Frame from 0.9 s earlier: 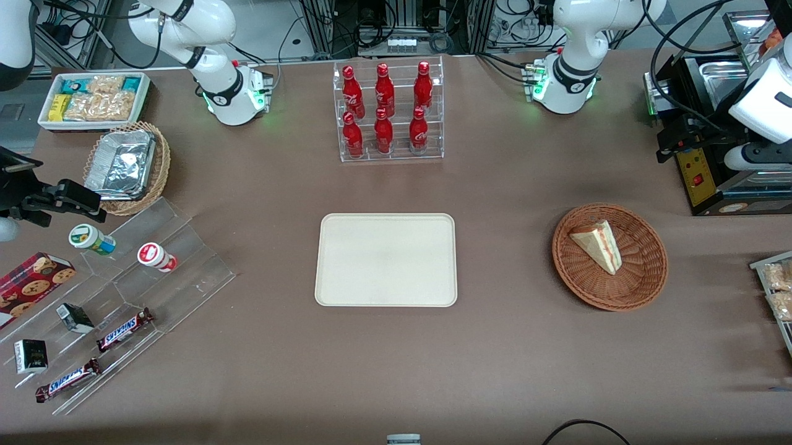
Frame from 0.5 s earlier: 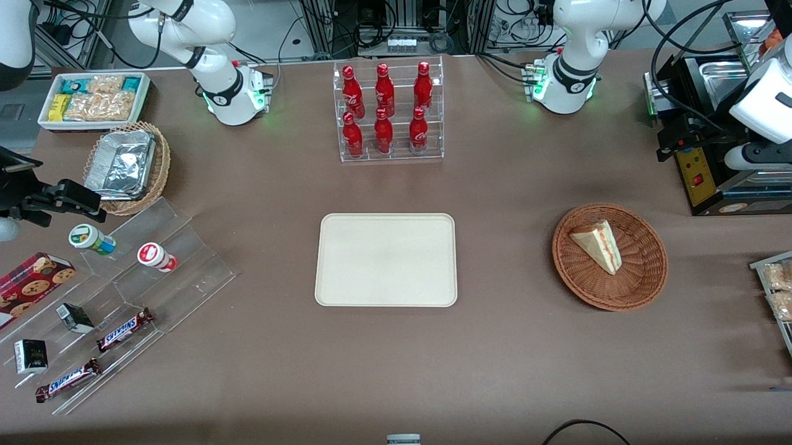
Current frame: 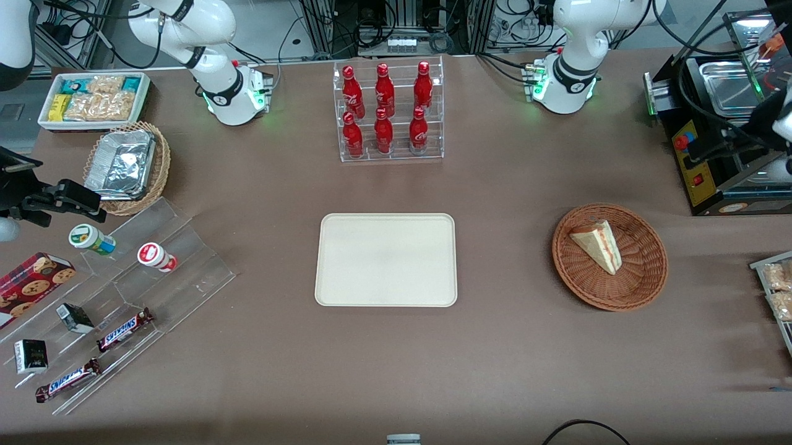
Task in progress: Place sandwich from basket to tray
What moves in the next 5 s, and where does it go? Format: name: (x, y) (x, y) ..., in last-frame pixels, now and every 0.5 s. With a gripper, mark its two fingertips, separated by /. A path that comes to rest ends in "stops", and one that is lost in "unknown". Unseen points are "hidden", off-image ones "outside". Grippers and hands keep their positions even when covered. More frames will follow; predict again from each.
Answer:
triangular sandwich: (598, 245) (598, 245) (598, 245) (598, 245) (598, 245) (598, 245) (599, 244) (592, 251) (531, 265) (469, 266) (451, 266)
gripper: (687, 165)/(738, 159) (666, 217)/(708, 207) (633, 252)/(663, 233) (611, 256)/(634, 234) (599, 255)/(621, 233) (593, 250)/(614, 230) (596, 247)/(607, 236) (601, 253)/(610, 246) (529, 264)/(538, 261) (461, 265)/(470, 264) (429, 258)/(440, 258)

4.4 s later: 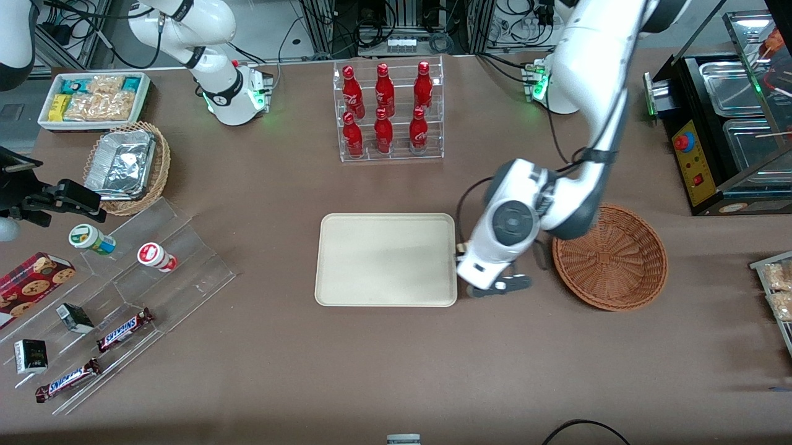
triangular sandwich: (471, 266) (454, 266) (436, 266) (422, 266) stops
gripper: (472, 263)/(481, 262) (431, 259)/(442, 259) (425, 260)/(438, 261) (417, 261)/(436, 262) (407, 265)/(440, 266) (484, 286)/(522, 278) (555, 275)/(596, 264) (600, 239)/(646, 231) (659, 181)/(711, 178) (668, 170)/(722, 168) (658, 169)/(710, 170)

